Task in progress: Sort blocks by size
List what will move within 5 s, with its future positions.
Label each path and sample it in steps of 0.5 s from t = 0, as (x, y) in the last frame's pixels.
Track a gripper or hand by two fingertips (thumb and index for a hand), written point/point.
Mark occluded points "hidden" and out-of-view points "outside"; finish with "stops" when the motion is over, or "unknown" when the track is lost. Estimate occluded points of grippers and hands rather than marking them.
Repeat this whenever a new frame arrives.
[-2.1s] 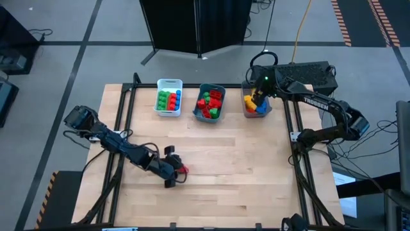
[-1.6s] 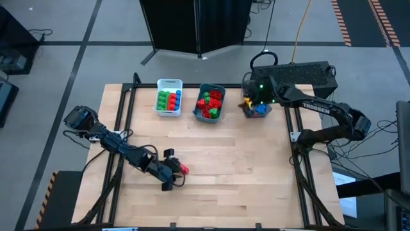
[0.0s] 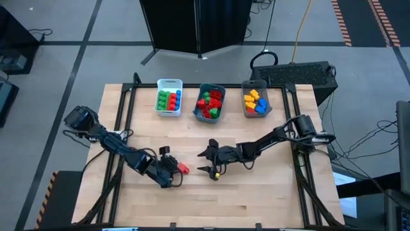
red block: (183, 169) (186, 170) (192, 171) (196, 172) (197, 173) (198, 169) (205, 161) (218, 148) (243, 127) (257, 110) (260, 99)
robot's left gripper: (178, 164)/(178, 171) (183, 169)/(183, 176) (189, 169)/(190, 175) (194, 170)/(195, 177) (192, 175)/(192, 182) (187, 175)/(187, 182) (186, 172)/(186, 179) (187, 170)/(187, 176) (199, 156)/(199, 163) (209, 132)/(210, 138) (216, 122)/(217, 128)
robot's right gripper: (197, 168)/(198, 156) (197, 174)/(198, 162) (199, 175)/(202, 164) (195, 177)/(198, 165) (197, 175)/(199, 167) (198, 174)/(199, 169) (205, 165)/(206, 160) (220, 150)/(221, 145) (243, 130)/(245, 126) (259, 113)/(262, 110) (258, 100)/(262, 97)

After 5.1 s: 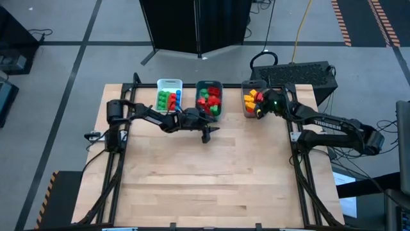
dark teal bin of blocks: (209, 99) (202, 98) (200, 98) (201, 99) (201, 99) (200, 99) (200, 99) (200, 99) (200, 98) (201, 97) (202, 95)
human hand: outside outside outside (174, 228)/(169, 220) (176, 214)/(170, 205) (177, 213)/(171, 203) (176, 211)/(170, 202) (176, 211)/(169, 202) (178, 210)/(172, 201) (186, 210)/(180, 201) (193, 210)/(189, 201)
robot's left gripper: (217, 122)/(218, 128) (218, 118)/(220, 124) (207, 108)/(209, 114) (194, 85)/(197, 90) (193, 80)/(196, 86) (196, 77)/(199, 82) (194, 73)/(196, 77) (194, 77)/(196, 82) (194, 79)/(196, 84) (198, 79)/(198, 79) (207, 80)/(207, 80)
robot's right gripper: (258, 101)/(262, 98) (256, 100)/(263, 95) (245, 106)/(250, 101) (240, 107)/(243, 104) (240, 107)/(243, 104) (242, 106)/(244, 102) stops

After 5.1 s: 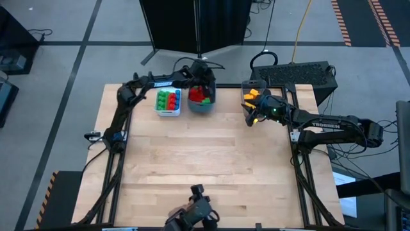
dark teal bin of blocks: (202, 95) (211, 99) stops
human hand: (194, 210)/(190, 201) (199, 212)/(196, 203) (200, 219)/(196, 211) outside outside outside outside outside outside outside outside
robot's left gripper: (209, 80)/(209, 80) (215, 70)/(215, 70) (216, 93)/(216, 93) (223, 122)/(223, 122) (213, 114)/(213, 114) (208, 114)/(208, 114) (211, 114)/(211, 114) (199, 118)/(199, 118) (186, 128)/(186, 128) (178, 131)/(178, 131) (173, 136)/(173, 136)
robot's right gripper: (241, 104)/(244, 100) (242, 105)/(244, 101) (239, 115)/(240, 113) (243, 114)/(244, 113) (246, 111)/(247, 110) (247, 112)/(248, 111) (246, 114)/(246, 112) (233, 128)/(233, 128) (226, 138)/(226, 138) (233, 139)/(233, 139) (243, 146)/(243, 146)

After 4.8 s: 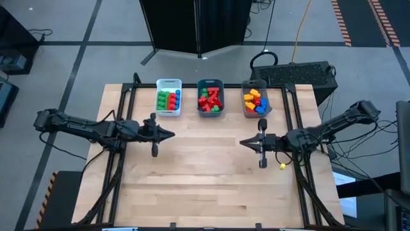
robot's left gripper: (175, 134)/(175, 134) (170, 138)/(170, 138) (167, 135)/(167, 135) (167, 130)/(167, 130) (161, 128)/(161, 128) (160, 129)/(160, 129) stops
robot's right gripper: (240, 142)/(240, 142) (248, 143)/(248, 143) (254, 131)/(254, 131) (251, 127)/(251, 127) (259, 126)/(259, 126) (258, 128)/(258, 128) (258, 130)/(258, 130) (258, 131)/(258, 131) (258, 133)/(258, 133) stops

